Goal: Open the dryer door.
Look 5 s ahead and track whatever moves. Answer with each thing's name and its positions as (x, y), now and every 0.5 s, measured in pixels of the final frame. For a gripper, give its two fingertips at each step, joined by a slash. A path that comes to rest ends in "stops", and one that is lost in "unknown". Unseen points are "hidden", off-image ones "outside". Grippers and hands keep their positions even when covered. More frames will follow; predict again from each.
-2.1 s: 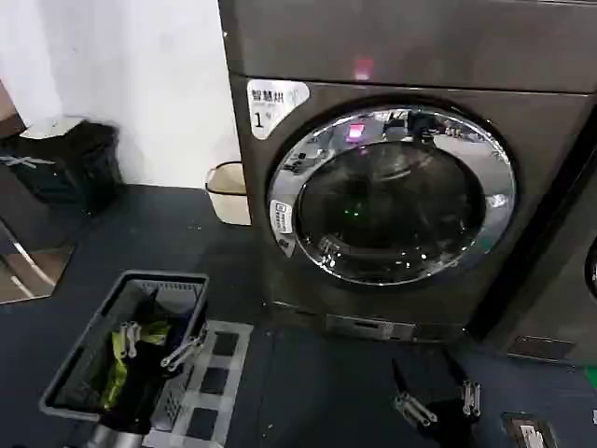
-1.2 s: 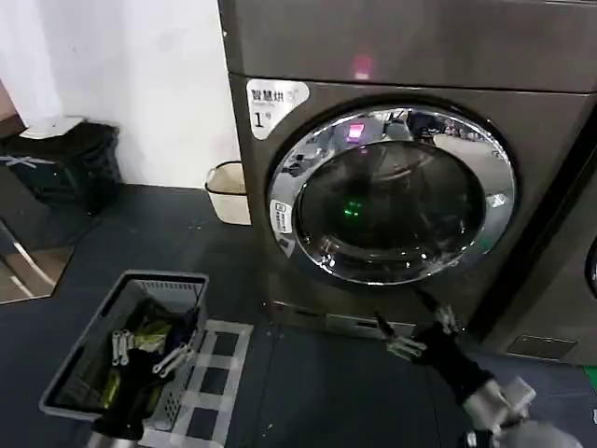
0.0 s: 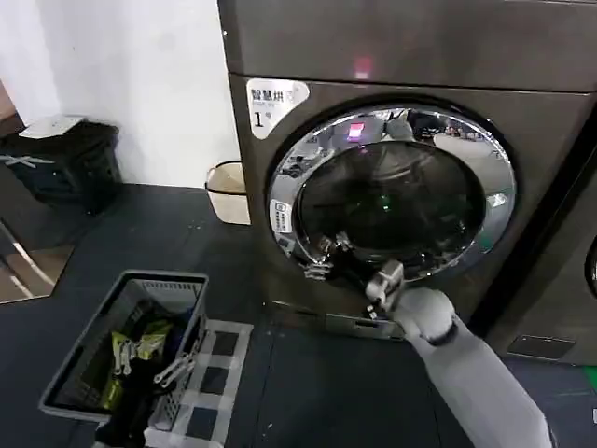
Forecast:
round chrome-rimmed glass dryer door: (392, 196) (392, 196) (391, 202) (397, 222) (407, 249) (414, 263) (422, 273) (455, 292) (501, 312) (536, 318) (564, 315)
left gripper: (140, 310)/(193, 320) (136, 312)/(189, 320) (133, 308)/(185, 312) (145, 278)/(189, 284) (164, 235)/(197, 246) (238, 242)/(263, 265) (326, 260)/(343, 297) (368, 292)/(384, 336) (413, 310)/(433, 358) (463, 313)/(487, 362) (512, 307)/(540, 356)
right gripper: (290, 256)/(323, 233) (275, 245)/(307, 222) (271, 259)/(300, 227) (287, 314)/(307, 268) (314, 387)/(321, 325) (397, 370)/(410, 317) (494, 331)/(518, 292) outside outside outside outside

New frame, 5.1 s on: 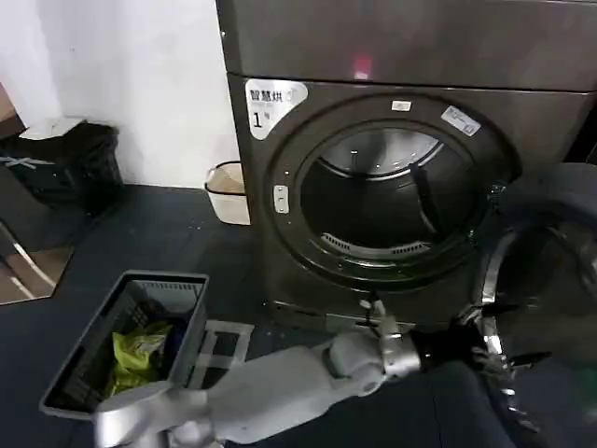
round chrome-rimmed glass dryer door: (570, 315) (585, 299) (586, 294) (588, 289) stops
left gripper: (521, 306)/(550, 355) (540, 283)/(572, 326) (523, 276)/(555, 321) (505, 269)/(537, 317) (445, 270)/(473, 318) (323, 284)/(339, 326) (249, 299)/(261, 341) (186, 314)/(196, 357) (134, 328)/(141, 373) (121, 337)/(122, 383) (111, 343)/(107, 391)

